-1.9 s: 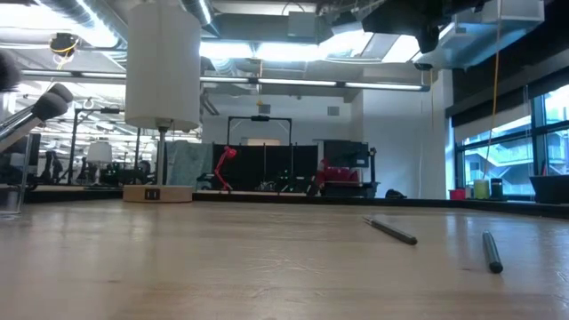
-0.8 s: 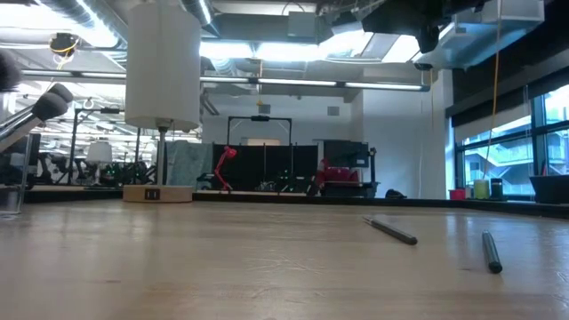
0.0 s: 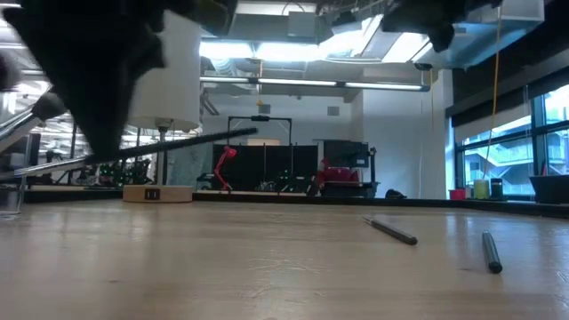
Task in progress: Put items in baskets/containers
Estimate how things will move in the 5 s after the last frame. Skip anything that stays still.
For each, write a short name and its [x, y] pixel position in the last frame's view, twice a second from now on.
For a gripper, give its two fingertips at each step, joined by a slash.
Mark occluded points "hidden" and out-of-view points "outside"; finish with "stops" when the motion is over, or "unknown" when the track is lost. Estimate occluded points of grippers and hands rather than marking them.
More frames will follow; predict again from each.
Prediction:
thin black makeup brush with long silver ferrule: [121, 155] [261, 96] [302, 75] [322, 80] [325, 87] [320, 93] [313, 100] [322, 44] [341, 45] [355, 38] [363, 34]
robot's left gripper: [106, 164]/[104, 164] [231, 113]/[229, 114] [279, 79]/[277, 81] [308, 82]/[306, 84] [310, 83]/[308, 85] [312, 82]/[307, 92] [253, 55]/[261, 59] [253, 83]/[267, 76] [272, 51]/[283, 30] [321, 33]/[334, 9] [339, 7]/outside
robot's right gripper: [382, 29]/[382, 32] [382, 67]/[381, 72] [351, 74]/[345, 100] [330, 74]/[321, 110] [314, 99]/[312, 112] [302, 110]/[302, 111] [294, 116]/[294, 118] [299, 60]/[299, 61] [321, 63]/[321, 64] [340, 53]/[340, 54] [342, 46]/[342, 47]

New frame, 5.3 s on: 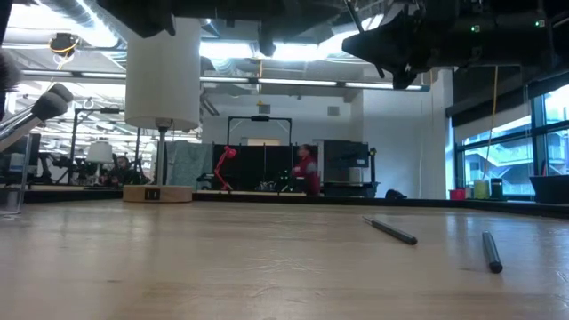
thin black makeup brush with long silver ferrule: [363, 35] [363, 34] [363, 35] [363, 37] [348, 67] hidden hidden hidden hidden hidden hidden
robot's left gripper: [340, 9]/outside [345, 4]/outside [347, 0]/outside [347, 4]/outside [348, 18]/[349, 16] outside outside outside outside outside outside
robot's right gripper: [342, 48]/[342, 49] [342, 46]/[342, 47] [342, 48]/[342, 49] [341, 49]/[341, 50] [341, 60]/[341, 63] [366, 48]/[355, 63] [372, 44]/[362, 61] [374, 48]/[364, 65] [373, 48]/[364, 66] [374, 49]/[364, 66] [355, 47]/[358, 59]

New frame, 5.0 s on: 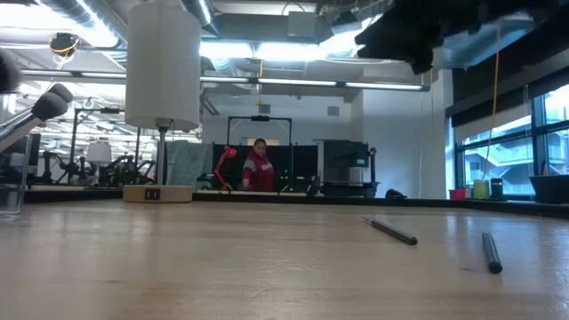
fine-tipped black makeup brush: [391, 231] [391, 231] [391, 231] [391, 231] [391, 231] [392, 231] [392, 232] [371, 233] [319, 220] [302, 192] hidden
robot's left gripper: outside [342, 115]/[360, 98] [384, 175]/[409, 166] [411, 163]/[429, 157] [376, 178]/[393, 175] [380, 214]/[399, 213] [361, 220]/[380, 219] [351, 232]/[369, 233] [339, 242]/[342, 243] [307, 147]/[309, 147] outside
robot's right gripper: [355, 47]/[358, 59] [435, 70]/[442, 74] [446, 82]/[455, 85] [445, 83]/[454, 85] [462, 87]/[472, 89] [469, 89]/[479, 92] [469, 89]/[479, 92] [469, 89]/[479, 93] stops

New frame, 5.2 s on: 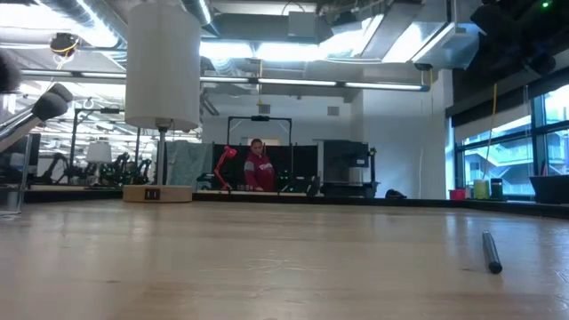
slim black makeup brush: [492, 252] [492, 252] [492, 252] [492, 252] [492, 252] [492, 252] [492, 252] [492, 252] [492, 252] [492, 252] [470, 248]
robot's left gripper: outside outside outside outside outside [232, 49]/[246, 39] [433, 143]/[447, 131] [464, 133]/[480, 127] [472, 207]/[491, 205] [483, 230]/[512, 230] [443, 267]/[460, 272]

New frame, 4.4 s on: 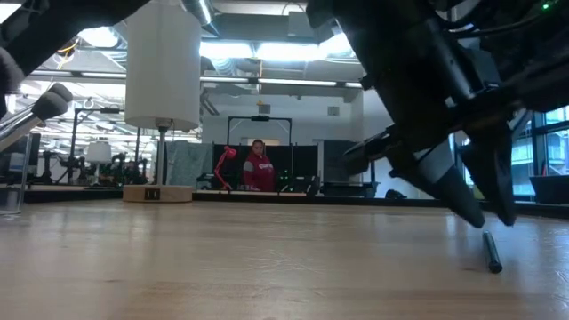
slim black makeup brush: [492, 252] [492, 252] [384, 230] [238, 31] hidden hidden hidden hidden hidden hidden hidden
robot's left gripper: [484, 225]/[510, 223] [457, 255]/[484, 259] [419, 238]/[422, 239] [274, 46]/[276, 46] [162, 3]/[163, 2] outside outside outside outside outside [8, 51]/outside
robot's right gripper: [463, 93]/[472, 96] [463, 93]/[472, 97] [464, 94]/[473, 97] [463, 94]/[472, 98] [458, 97]/[467, 100] [458, 97]/[467, 100] [456, 95]/[465, 99] [455, 94]/[464, 99] stops

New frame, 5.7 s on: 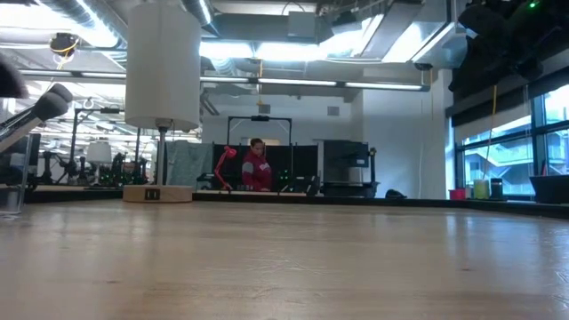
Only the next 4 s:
robot's left gripper: outside [61, 6]/outside [327, 12]/outside [509, 85]/[516, 73] outside outside [562, 118]/outside [384, 114]/[386, 116] [304, 35]/[306, 33]
robot's right gripper: [452, 96]/[461, 101] [451, 96]/[460, 101] [465, 101]/[469, 107] [473, 95]/[477, 102] [480, 104]/[486, 109] [494, 131]/[503, 137] [462, 105]/[469, 117] [469, 76]/[473, 91] [531, 105]/[534, 111]

